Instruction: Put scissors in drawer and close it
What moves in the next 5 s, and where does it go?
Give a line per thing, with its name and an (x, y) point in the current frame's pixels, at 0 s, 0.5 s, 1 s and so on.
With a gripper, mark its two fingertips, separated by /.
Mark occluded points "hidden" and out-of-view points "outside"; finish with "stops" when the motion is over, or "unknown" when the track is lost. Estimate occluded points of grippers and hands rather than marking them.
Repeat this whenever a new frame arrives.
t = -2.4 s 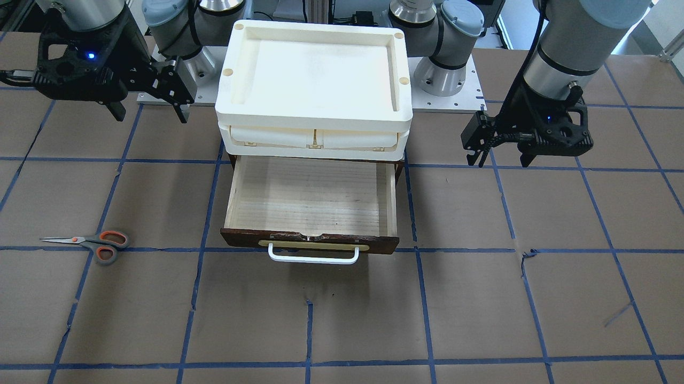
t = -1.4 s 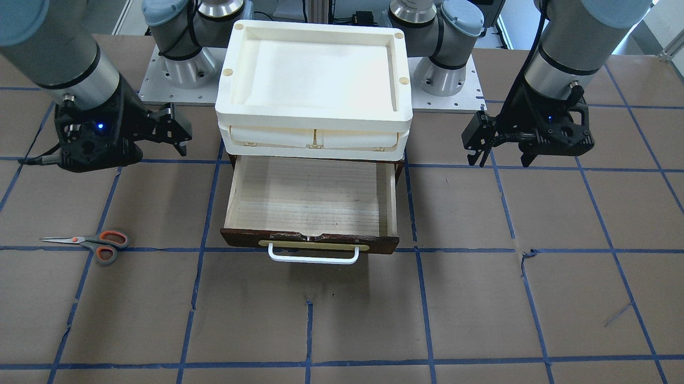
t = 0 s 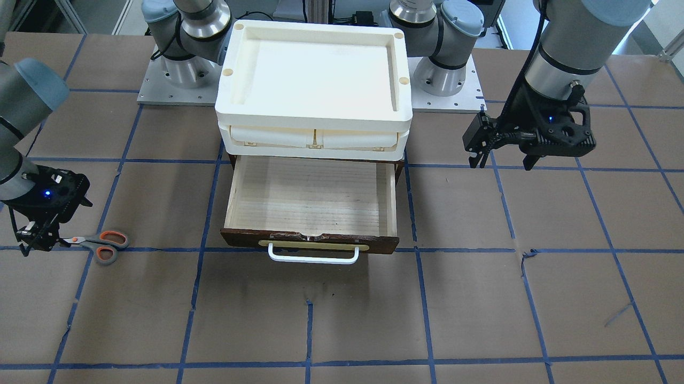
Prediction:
orange and grey scissors: (91, 244) (91, 244) (91, 244) (89, 245) (85, 247) (132, 233) (198, 212) (264, 192) (286, 192) (301, 195) (312, 200)
robot's right gripper: (90, 208)/(68, 245) (94, 225)/(81, 260) (93, 227)/(83, 260) (93, 235)/(87, 255) (86, 242)/(82, 253) (89, 248)/(82, 260) (158, 216)/(150, 229) (261, 180)/(255, 193) (305, 184)/(303, 198) (309, 189)/(308, 202) (309, 188)/(307, 202)

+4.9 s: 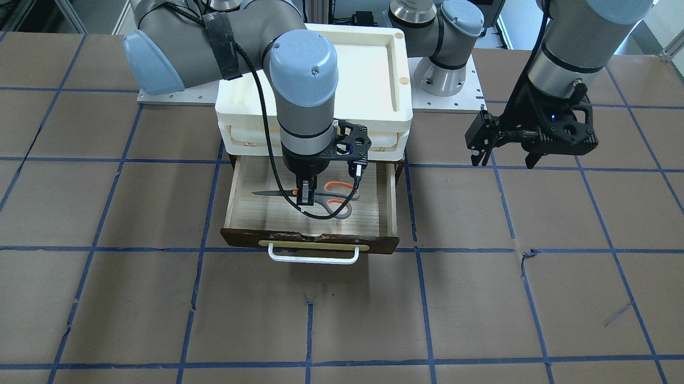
orange and grey scissors: (312, 197) (313, 207) stops
robot's left gripper: (525, 166)/(476, 164) (525, 166)/(476, 164) (525, 166)/(476, 164) (525, 166)/(476, 164) (524, 166)/(474, 164) (524, 166)/(474, 164) (523, 166)/(474, 164) (528, 171)/(478, 169) (538, 183)/(487, 183) (535, 220)/(483, 218) (473, 277)/(425, 276)
robot's right gripper: (309, 189)/(308, 202) (309, 182)/(305, 205) (299, 175)/(288, 205) (223, 152)/(188, 177) (168, 131)/(116, 145) (153, 127)/(95, 129) (174, 137)/(114, 134) (193, 140)/(136, 135) stops

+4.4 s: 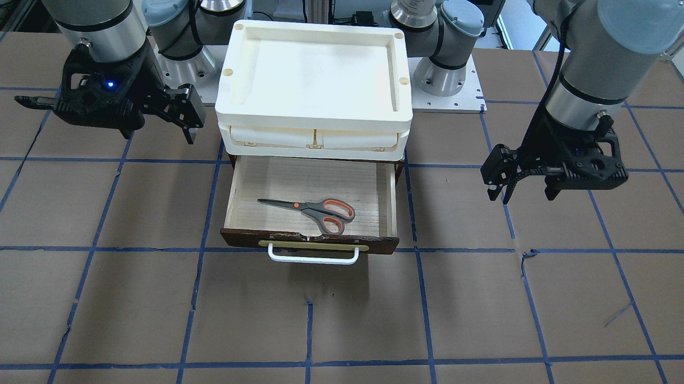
orange and grey scissors: (313, 211) (313, 211) (313, 211) (313, 211) (313, 211) (314, 210) (316, 208) (317, 201) (318, 193) (319, 187) (319, 180)
wooden drawer with white handle: (311, 205) (311, 205) (311, 205) (311, 205) (311, 205) (312, 203) (315, 200) (316, 195) (317, 188) (317, 181) (317, 175)
robot's left gripper: (540, 212)/(487, 211) (482, 273)/(432, 271) (446, 280)/(400, 280) (435, 266)/(392, 267) (430, 256)/(387, 258) (430, 248)/(387, 250) (429, 238)/(387, 240) (428, 230)/(386, 231) (425, 224)/(384, 227) (420, 217)/(379, 221) (419, 208)/(379, 212)

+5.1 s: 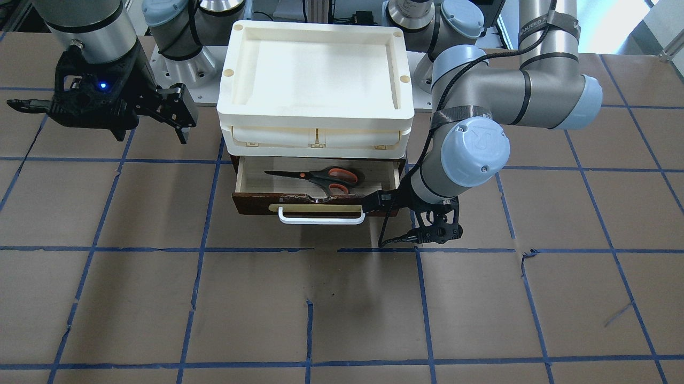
wooden drawer with white handle: (317, 173) (318, 167) (318, 161) (318, 158) stops
robot's left gripper: (418, 205)/(379, 210) (416, 196)/(377, 202) (415, 188)/(377, 195) (413, 180)/(375, 188) (411, 173)/(374, 180) (412, 181)/(374, 188) (419, 214)/(378, 218) (444, 244)/(399, 244) (499, 210)/(449, 212) (503, 197)/(453, 199) (504, 192)/(454, 194)

